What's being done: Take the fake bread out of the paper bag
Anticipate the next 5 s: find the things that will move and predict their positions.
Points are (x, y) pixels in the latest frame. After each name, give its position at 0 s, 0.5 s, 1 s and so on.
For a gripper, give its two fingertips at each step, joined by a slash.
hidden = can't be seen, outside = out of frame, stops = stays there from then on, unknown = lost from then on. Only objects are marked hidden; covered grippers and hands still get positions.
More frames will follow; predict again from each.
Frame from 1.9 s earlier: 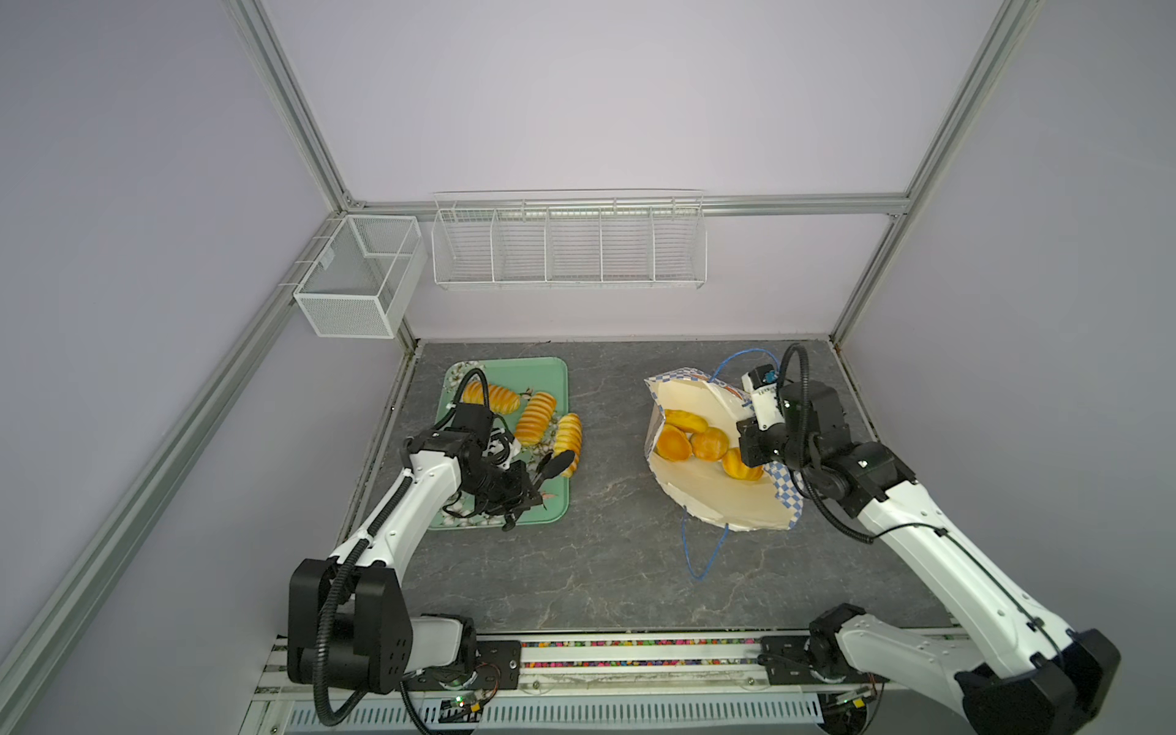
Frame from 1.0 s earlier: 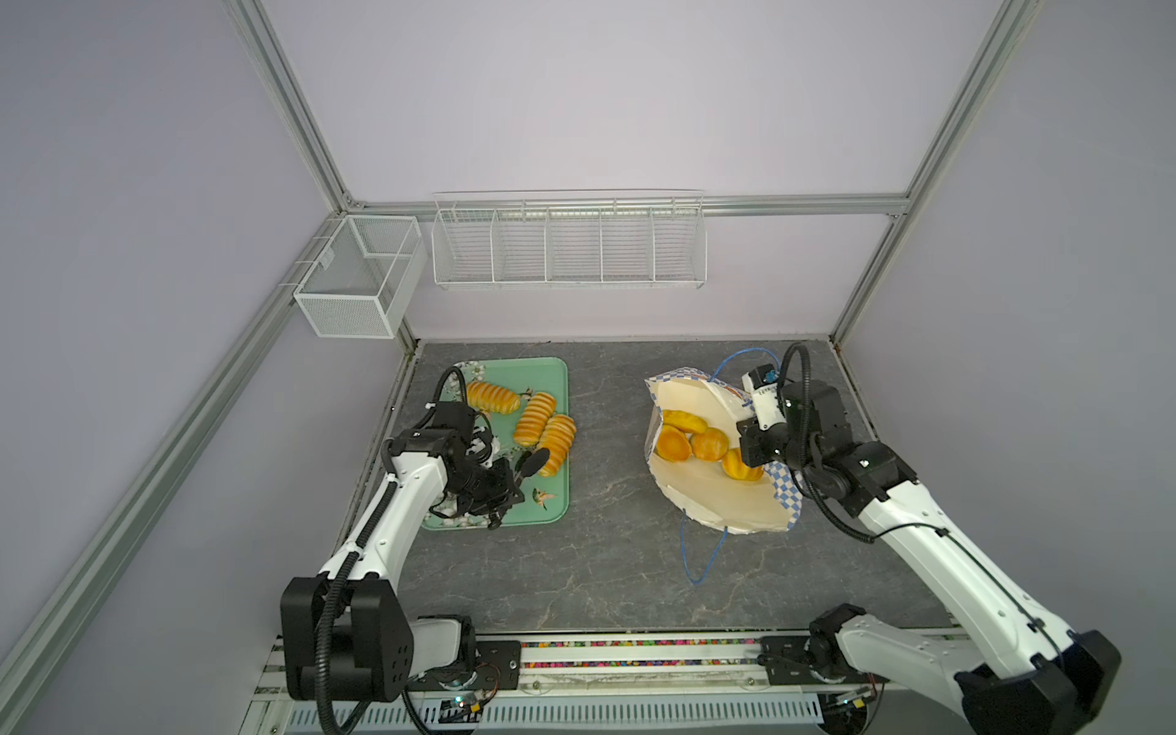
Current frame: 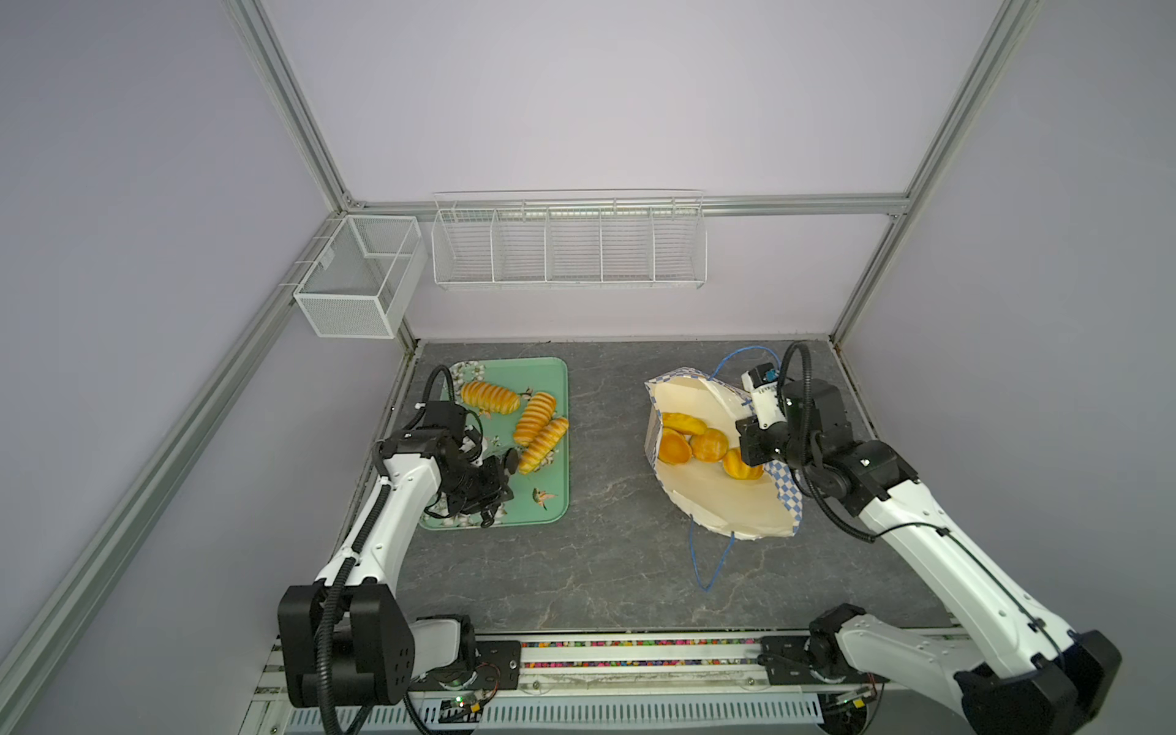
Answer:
checkered paper bag: (722, 456) (721, 458) (720, 459) (719, 458) (719, 456) (715, 458) (711, 462) (707, 465) (705, 470) stops
yellow croissant: (684, 423) (684, 424) (684, 424) (684, 424) (684, 423) (683, 423) (681, 424) (680, 424) (685, 433) (690, 441) (693, 445)
black-tipped tongs: (500, 481) (523, 479) (546, 476) (547, 472) (547, 468) (571, 486) (601, 509) (630, 533) (664, 518) (698, 503) (721, 492)
left gripper: (493, 481)/(507, 489) (514, 480)/(529, 487) (536, 478)/(551, 485) (538, 474)/(553, 480) (540, 469)/(555, 475) (562, 487)/(576, 496) (589, 510)/(602, 523) (616, 533)/(628, 549) (653, 516)/(666, 531) (691, 498)/(704, 512) (717, 487)/(730, 499)
right gripper: (737, 424)/(742, 430) (736, 424)/(741, 430) (735, 424)/(741, 430) (734, 423)/(740, 428) (733, 421)/(739, 427) (735, 423)/(741, 429) (738, 427)/(743, 432) (741, 430)/(746, 435) (743, 439)/(748, 444) (745, 448)/(750, 453) (745, 453)/(750, 458)

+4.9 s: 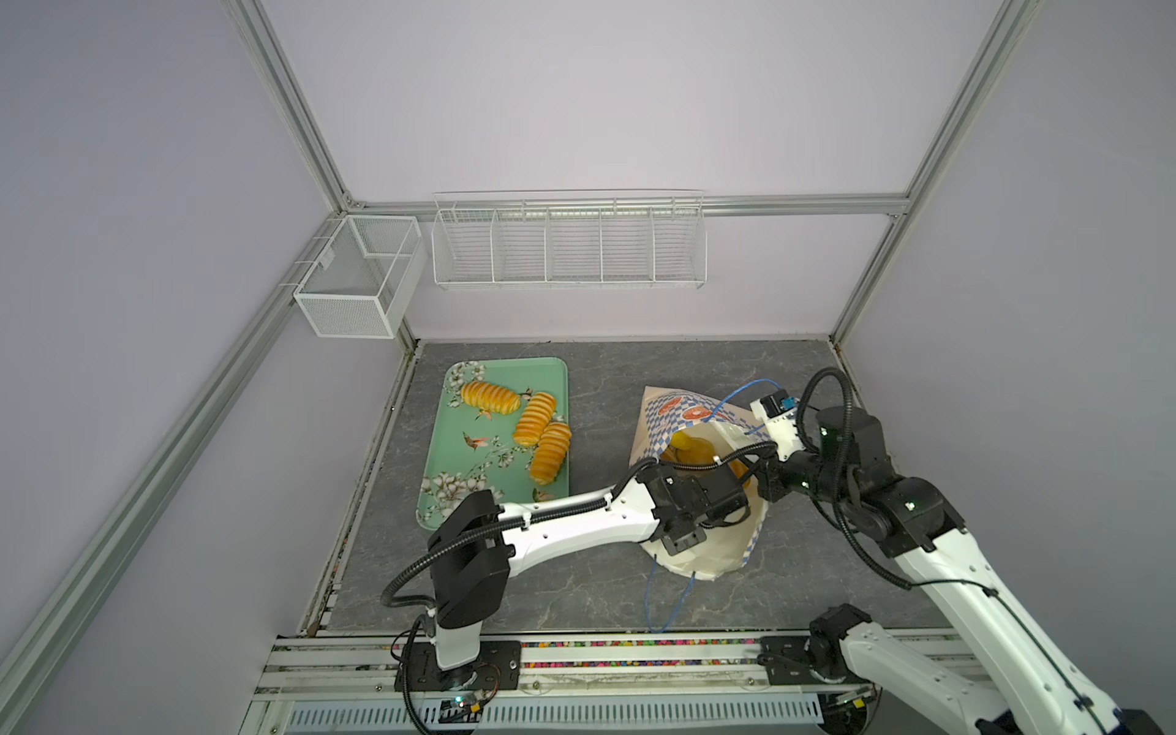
checkered paper bag: (700, 480) (707, 476) (700, 480) (703, 490) (713, 487) (713, 485) (724, 480) (726, 480) (724, 470) (709, 452) (711, 439)
round striped bun: (739, 470) (741, 469) (731, 470) (731, 476) (735, 478) hidden hidden hidden hidden (726, 456) (643, 426)
yellow croissant: (693, 447) (695, 439) (691, 443) (693, 457) (698, 452) (698, 450) (687, 450) hidden (711, 426) (685, 419) (693, 404)
oval orange bread: hidden (676, 452) (667, 459) (679, 470) hidden hidden hidden hidden hidden (663, 435) (676, 424)
round orange bun: (704, 458) (706, 452) (700, 456) (705, 468) hidden hidden hidden hidden hidden (704, 441) (713, 435)
black-tipped tongs: (720, 492) (724, 489) (731, 492) (735, 496) (733, 496) (728, 494) (722, 498) (728, 496) (728, 489) (687, 489) (586, 478)
left gripper: (717, 487)/(729, 500) (720, 485)/(733, 498) (728, 492)/(741, 505) (731, 494)/(744, 507) (729, 492)/(742, 505) (724, 491)/(737, 503) (718, 492)/(731, 505) (724, 491)/(737, 503) (724, 483)/(737, 496) (680, 487)/(693, 500) (568, 485)/(581, 496)
right gripper: (746, 454)/(752, 459) (741, 448)/(746, 454) (739, 448)/(744, 454) (739, 452)/(744, 457) (744, 445)/(750, 450) (746, 441)/(752, 447) (744, 443)/(750, 448) (768, 452)/(774, 458) (775, 456)/(781, 461) (755, 424)/(761, 430) (755, 404)/(761, 410)

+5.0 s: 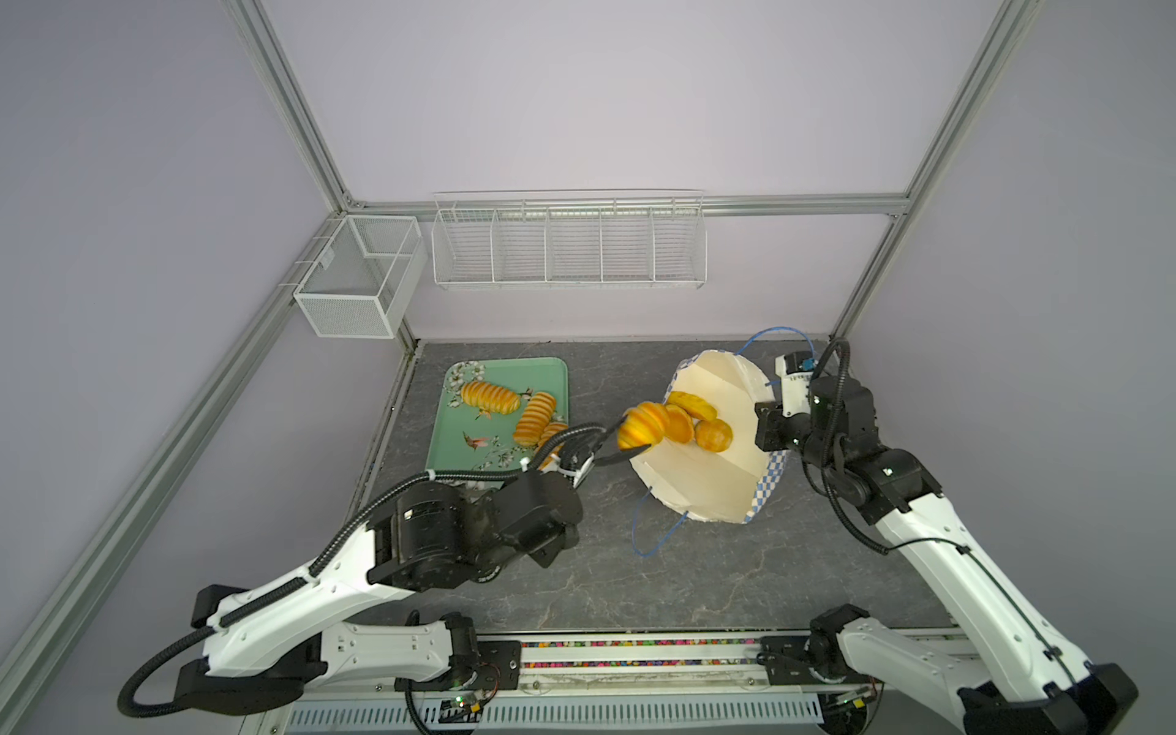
round striped bun: (643, 426) (531, 428) (555, 375) (548, 371) (547, 371) (545, 371) (544, 373) (542, 376) stops
black-tipped tongs: (586, 478) (514, 491) (542, 412) (540, 397) (538, 398) (537, 397) (533, 395) (534, 404) (531, 420) (530, 425) (525, 429)
left gripper: (568, 485)/(581, 496) (505, 491)/(518, 496) (533, 412)/(548, 417) (531, 397)/(546, 402) (531, 397)/(545, 402) (529, 395)/(543, 402) (526, 395)/(540, 401) (525, 406)/(541, 410) (522, 422)/(538, 426) (521, 427)/(537, 431) (516, 431)/(532, 435)

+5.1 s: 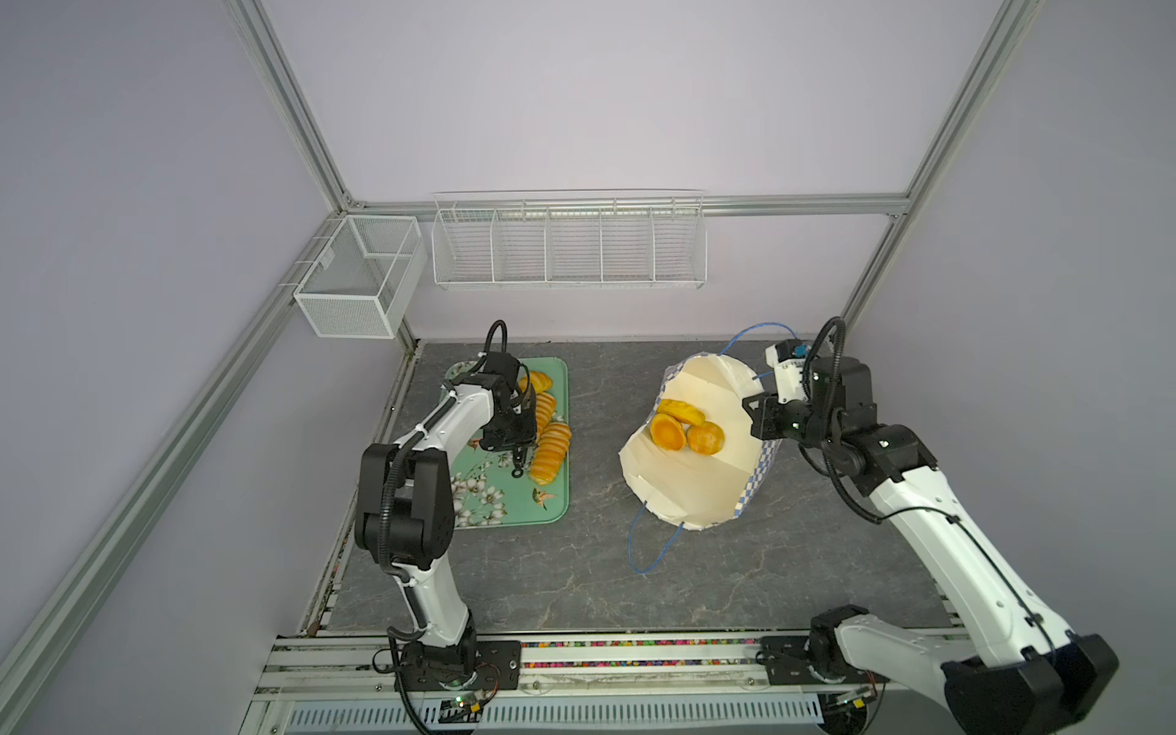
checkered paper bag: (702, 445) (702, 445) (701, 449) (703, 458) (709, 473) (709, 475) (712, 469) stops
yellow croissant: (682, 412) (682, 412) (682, 415) (682, 423) (678, 435) (688, 433) (705, 425) stops
round orange bun: (704, 439) (704, 439) (703, 441) (701, 446) (699, 455) (704, 453) (719, 448) stops
black-tipped tongs: (524, 430) (520, 423) (542, 436) (606, 485) (660, 514) (677, 492) (697, 471) (707, 464) (713, 466) (721, 463) (717, 456)
left gripper: (514, 432)/(531, 435) (511, 424)/(527, 428) (527, 445)/(542, 453) (588, 496)/(600, 509) (648, 517)/(662, 527) (668, 495)/(685, 501) (688, 476)/(706, 480) (697, 470)/(716, 473) (703, 474)/(722, 475) (712, 471)/(731, 470) (710, 463)/(729, 461)
right gripper: (742, 399)/(748, 404) (742, 399)/(748, 404) (743, 404)/(749, 410) (744, 413)/(750, 418) (739, 429)/(744, 434) (745, 436)/(750, 442) (755, 437)/(761, 443) (754, 435)/(759, 440) (748, 430)/(754, 436) stops

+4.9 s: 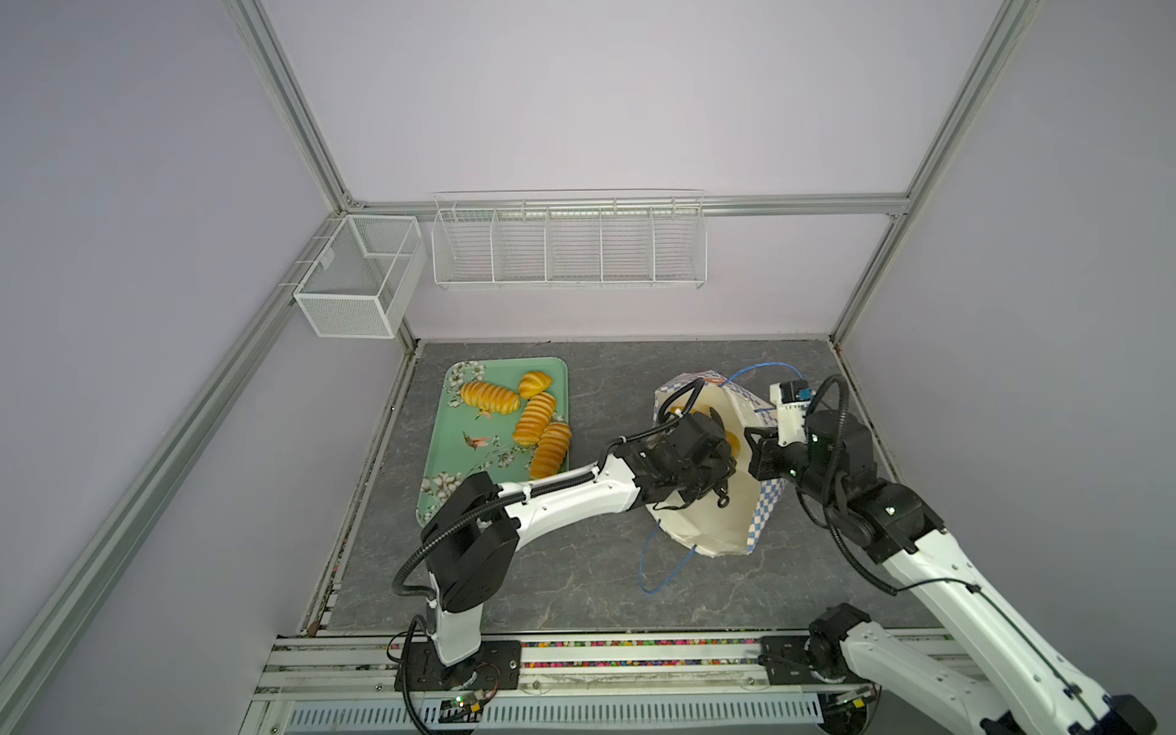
checkered paper bag: (717, 463) (711, 459) (709, 458) (709, 456) (708, 452) (705, 442) (695, 430) stops
yellow croissant: (704, 419) (698, 417) (687, 412) (678, 410) (685, 420) (671, 408) (616, 385) (549, 387) (513, 416) (491, 416) (477, 433)
round orange bun: (722, 445) (718, 441) (717, 441) (711, 441) (713, 441) (708, 437) (700, 430) stops
black-tipped tongs: (718, 456) (713, 456) (698, 458) (682, 465) (663, 482) (634, 473) (582, 451) (526, 442) (492, 456) (467, 460) (456, 477)
left gripper: (711, 463)/(729, 461) (707, 463)/(726, 459) (693, 467)/(711, 463) (673, 476)/(691, 476) (650, 491)/(667, 498) (618, 486)/(633, 495) (566, 469)/(582, 477) (514, 460)/(531, 464) (484, 467)/(502, 469) (460, 469)/(477, 471) (449, 484)/(466, 484)
right gripper: (744, 428)/(750, 434) (741, 426)/(746, 432) (741, 426)/(746, 432) (739, 423)/(744, 428) (735, 417)/(741, 423) (729, 406)/(734, 411) (724, 392)/(730, 398) (723, 384)/(728, 390) (726, 386)/(731, 391) (729, 390)/(735, 395) (731, 394)/(736, 399)

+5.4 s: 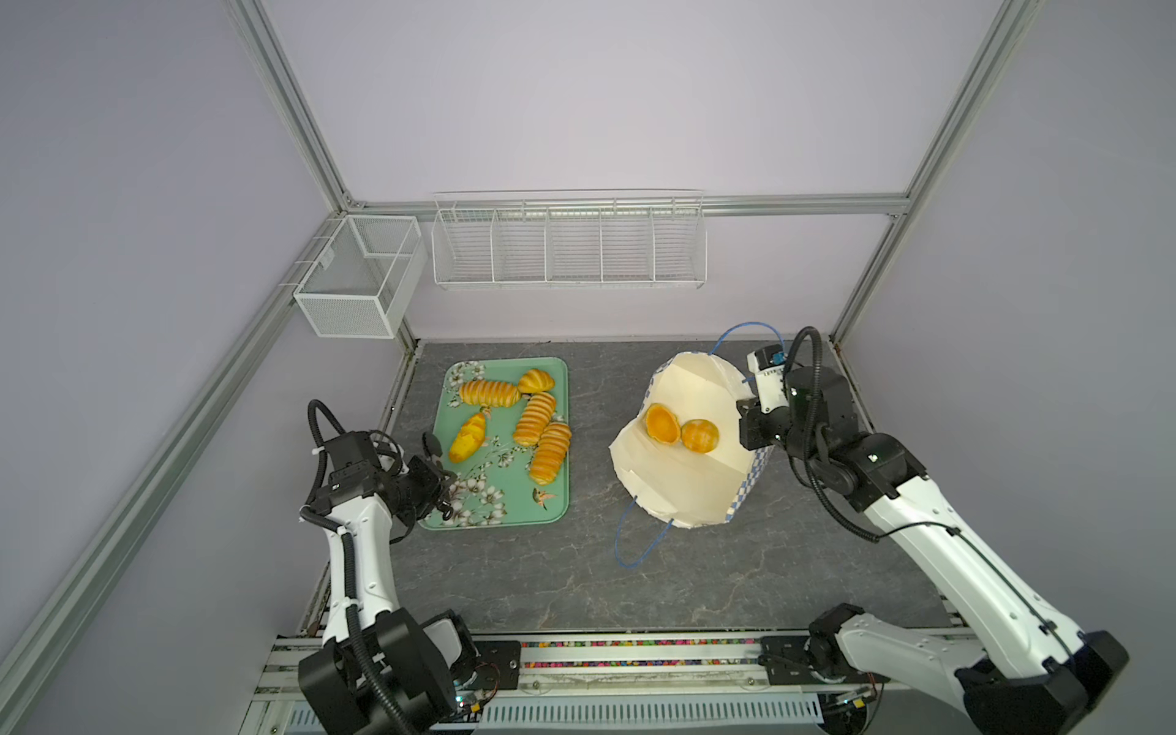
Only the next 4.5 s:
checkered paper bag: (693, 441) (698, 458) (704, 461) (721, 460) (717, 462) (707, 464) (695, 459) stops
black-tipped tongs: (437, 474) (479, 454) (625, 452) (694, 474) (695, 481) (685, 474) (673, 473) (662, 471) (651, 473) (656, 464)
left gripper: (432, 481)/(448, 480) (470, 469)/(487, 471) (608, 463)/(623, 472) (678, 481)/(693, 490) (684, 485)/(700, 491) (674, 479)/(692, 483) (664, 476)/(682, 480) (653, 474)/(671, 478) (640, 478)/(659, 484) (645, 469)/(662, 475)
right gripper: (737, 402)/(742, 408) (741, 422)/(747, 427) (744, 426)/(749, 431) (749, 427)/(755, 432) (738, 429)/(743, 435) (732, 433)/(737, 439) (724, 432)/(729, 438) (722, 430)/(728, 436) stops

